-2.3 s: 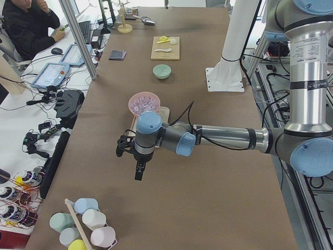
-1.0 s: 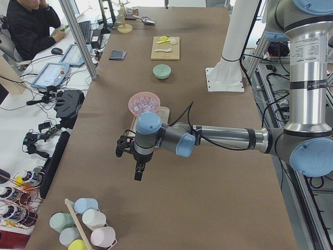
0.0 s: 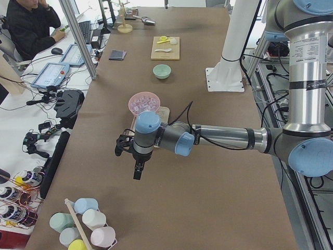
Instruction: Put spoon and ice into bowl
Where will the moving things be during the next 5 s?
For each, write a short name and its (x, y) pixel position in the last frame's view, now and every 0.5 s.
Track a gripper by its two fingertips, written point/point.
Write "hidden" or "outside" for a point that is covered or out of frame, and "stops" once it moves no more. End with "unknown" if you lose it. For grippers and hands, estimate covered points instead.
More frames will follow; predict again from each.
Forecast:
left gripper: (136, 179)/(137, 177) (136, 178)/(137, 176) (136, 177)/(137, 175) (136, 177)/(137, 174) (129, 163)/(130, 161) (122, 148)/(123, 146) (116, 134)/(117, 132) (118, 129)/(120, 126) (121, 123)/(122, 121) (122, 120)/(123, 118) (122, 118)/(124, 116)
right gripper: (166, 9)/(168, 9) (166, 9)/(168, 9) (166, 9)/(168, 9) (166, 9)/(168, 9) (163, 10)/(164, 10) (160, 11)/(161, 11) (157, 14)/(158, 13) (158, 28)/(159, 26) (159, 42)/(160, 40) (159, 47)/(160, 45) (160, 51)/(160, 49)

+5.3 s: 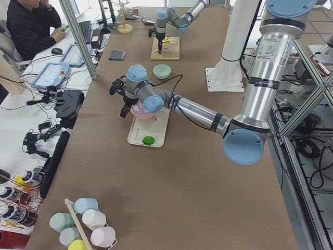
white spoon: (163, 51) (162, 49) (161, 48) (160, 46) (159, 46) (158, 46) (157, 46) (156, 46) (156, 46) hidden hidden
left gripper: (122, 117)/(124, 115) (123, 116)/(124, 114) (123, 115)/(125, 113) (123, 113)/(125, 112) (129, 112)/(131, 111) (136, 111)/(137, 110) (142, 110)/(143, 109) (144, 110)/(145, 109) (146, 111)/(147, 110) (147, 102)/(148, 101) (148, 87)/(149, 86)
right gripper: (160, 53)/(160, 51) (159, 51)/(159, 49) (158, 49)/(158, 48) (158, 48)/(158, 46) (156, 48)/(156, 46) stops

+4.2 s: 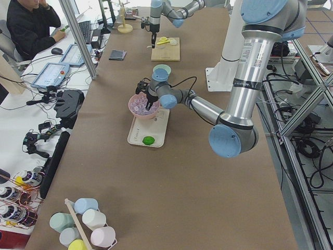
white spoon: (156, 46) hidden hidden hidden hidden hidden hidden hidden hidden (159, 71) (159, 71)
clear ice cube: (147, 109) hidden hidden hidden (158, 68) hidden hidden hidden hidden (161, 74) (161, 74)
left gripper: (147, 110)/(148, 109) (148, 95)/(149, 94) (148, 80)/(149, 79) (151, 71)/(153, 70) (157, 68)/(158, 68) (153, 72)/(155, 71) (148, 75)/(149, 74) (143, 80)/(144, 79) (137, 90)/(138, 89) (127, 127)/(128, 125) (126, 153)/(127, 151)
right gripper: (153, 48)/(153, 46) (154, 48)/(154, 46) (154, 48)/(154, 46) (155, 48)/(155, 46) (155, 48)/(155, 46) (156, 51)/(156, 50) (158, 55)/(158, 54) (159, 57)/(159, 55) (160, 54)/(160, 52) (161, 39)/(161, 37) (162, 27)/(162, 25)

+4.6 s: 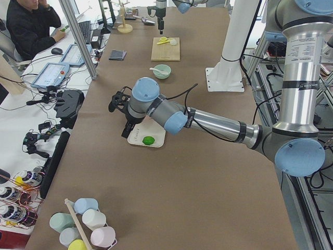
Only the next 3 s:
left gripper: (124, 137)/(125, 135) (127, 159)/(128, 157) (130, 181)/(131, 178) (131, 183)/(132, 180) (132, 179)/(132, 176) stops
right gripper: (161, 34)/(161, 33) (162, 24)/(162, 22) (163, 13)/(163, 12) outside outside outside outside

